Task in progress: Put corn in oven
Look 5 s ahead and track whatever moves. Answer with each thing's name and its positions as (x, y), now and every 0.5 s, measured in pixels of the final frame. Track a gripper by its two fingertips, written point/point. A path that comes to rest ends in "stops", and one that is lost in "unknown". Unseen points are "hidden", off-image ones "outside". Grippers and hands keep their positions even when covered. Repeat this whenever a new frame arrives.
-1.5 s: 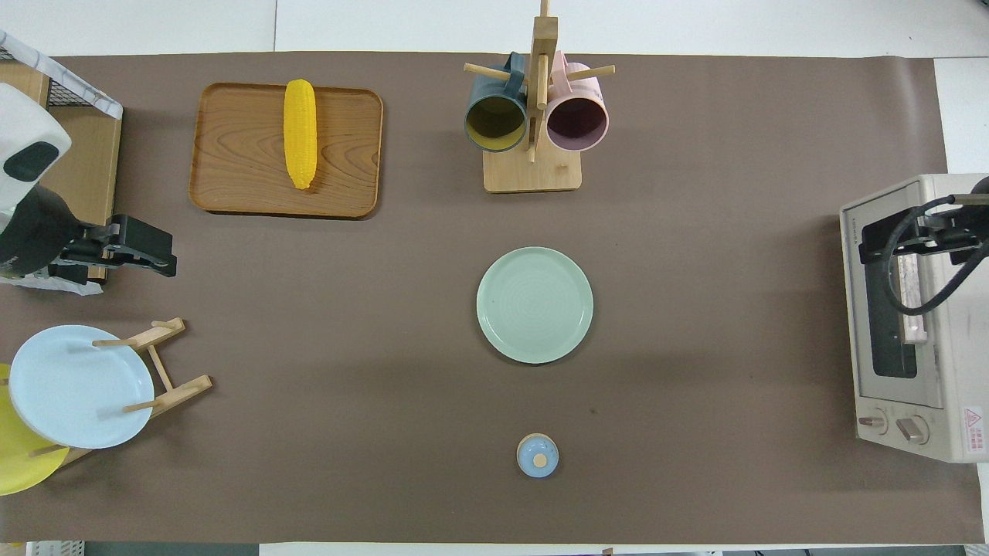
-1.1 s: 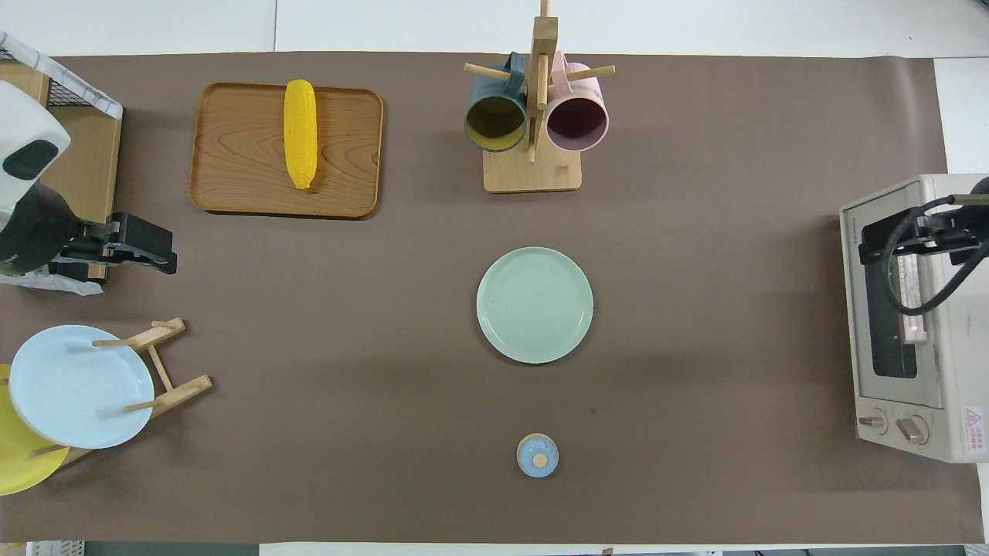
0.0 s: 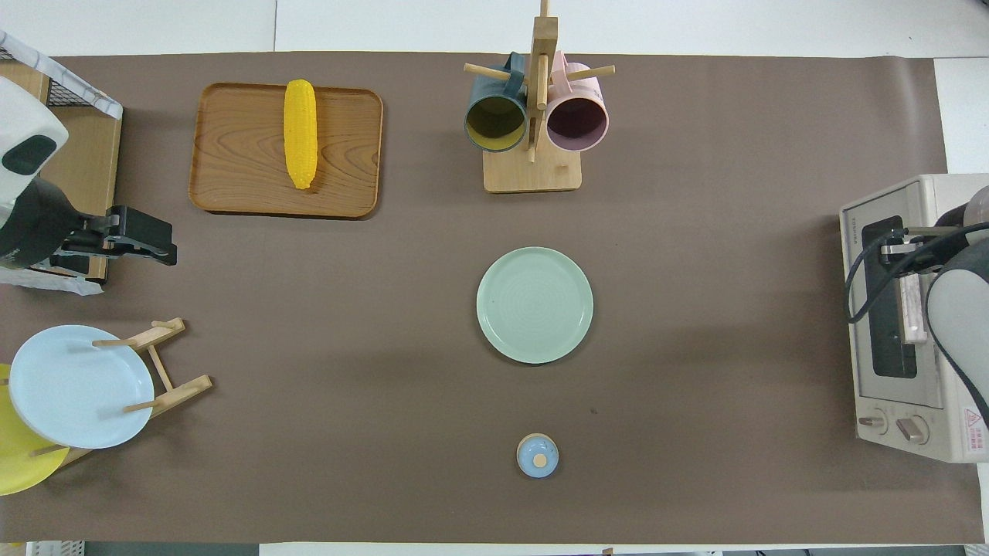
yellow corn cob: (300, 133) (300, 133) (300, 133) (300, 133) (300, 133) (300, 133) (300, 133) (301, 133) (344, 182) (392, 237) (440, 293)
toaster oven door with glass window: (892, 290) (890, 290) (888, 290) (857, 294) (816, 299) (805, 301) stops
robot's left gripper: (162, 251)/(79, 261) (188, 219)/(110, 228) (259, 165)/(196, 173) (312, 141)/(258, 145) (320, 143)/(268, 145) (323, 138)/(271, 140) (324, 131)/(273, 133) (322, 129)/(280, 130) (308, 130)/(278, 131) (314, 164)/(278, 168) (458, 278)/(421, 281)
robot's right gripper: (896, 266)/(895, 266) (911, 281)/(910, 281) (918, 292)/(917, 292) (852, 292)/(852, 292) (764, 292)/(764, 293) (744, 295)/(743, 295) (722, 294)/(722, 294) (714, 285)/(714, 285) stops

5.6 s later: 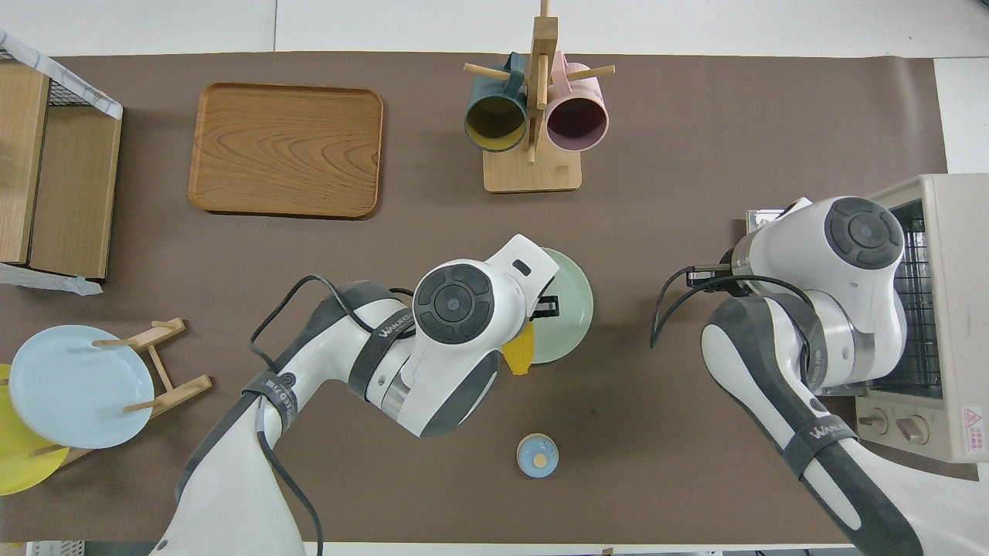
yellow corn cob: (518, 315) (535, 313) (537, 307) (528, 304) (527, 304) (527, 304) (528, 310) (557, 314) (630, 295) hidden hidden
light green plate: (535, 304) (535, 304) (535, 304) (535, 304) (535, 304) (535, 304) (534, 309) (554, 309) (612, 286) hidden hidden
robot's left gripper: (532, 303)/(499, 306) (548, 301)/(516, 304) (554, 293)/(499, 298) (452, 244)/(390, 256) (294, 214)/(225, 223) (226, 256)/(148, 265) (214, 273)/(134, 282) (200, 270)/(119, 279) (197, 268)/(116, 275) (193, 264)/(110, 271) (187, 264)/(106, 273)
robot's right gripper: (708, 285)/(708, 285) (708, 285)/(708, 285) (708, 285)/(708, 285) (696, 285)/(665, 285) (565, 294)/(525, 297) (479, 302)/(450, 302) (489, 318)/(466, 318) (490, 318)/(488, 319) (596, 278)/(594, 278) (748, 286)/(746, 286) (838, 285)/(836, 286)

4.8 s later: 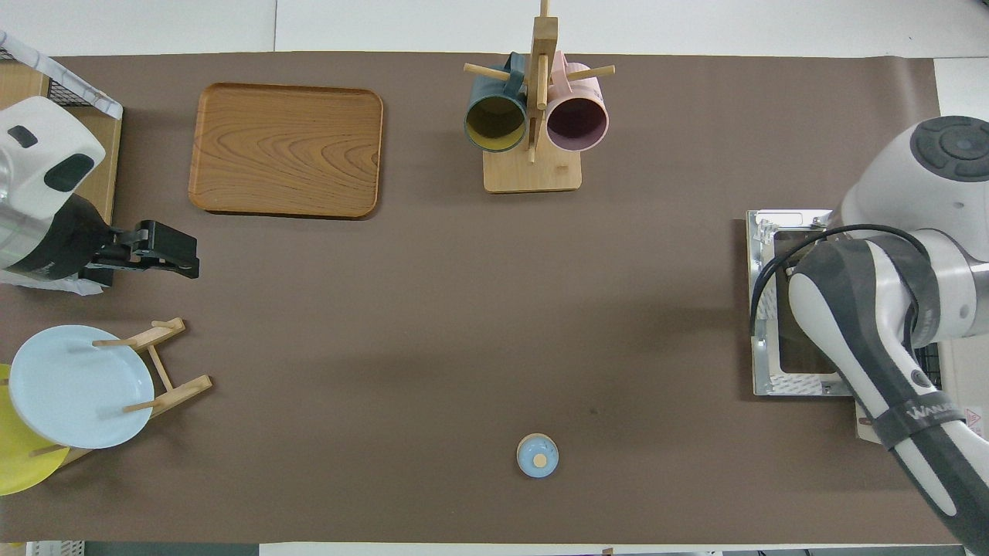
toaster oven door with glass window: (802, 303) (802, 303) (802, 303) (802, 303) (802, 303) (802, 303) (802, 303) (806, 301) (876, 292) (892, 290) (892, 290)
robot's right gripper: (812, 283)/(810, 283) (833, 291)/(831, 292) (832, 296)/(821, 298) (819, 272)/(799, 277) (730, 281)/(730, 281) (731, 292)/(731, 292) (732, 302)/(731, 302) (753, 300)/(753, 300) (888, 279)/(885, 279) (912, 279)/(902, 282) (934, 266)/(901, 273)

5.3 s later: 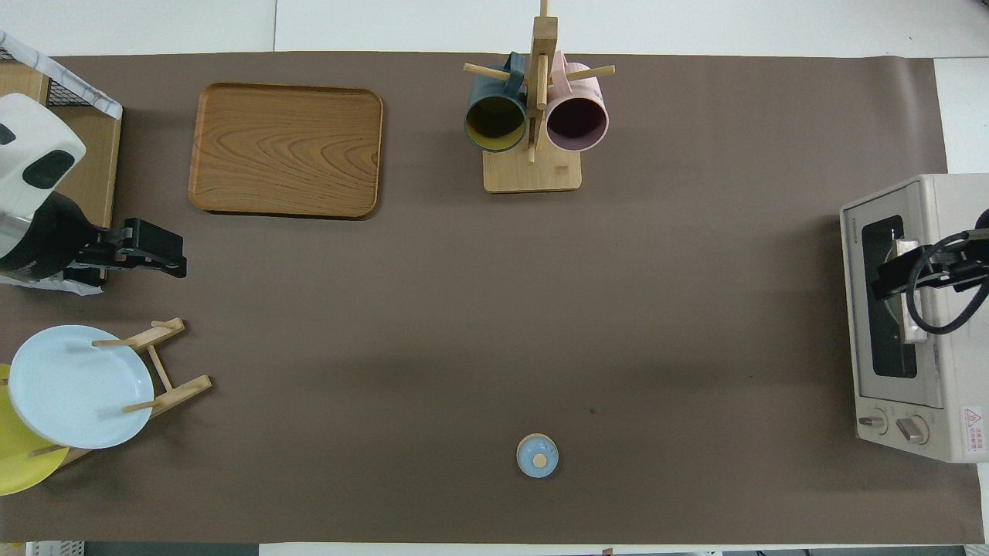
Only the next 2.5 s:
robot's right gripper: (952, 281)/(884, 289) (952, 270)/(872, 279) (942, 267)/(862, 279) (951, 268)/(871, 278) (979, 258)/(896, 265) outside/(939, 257)

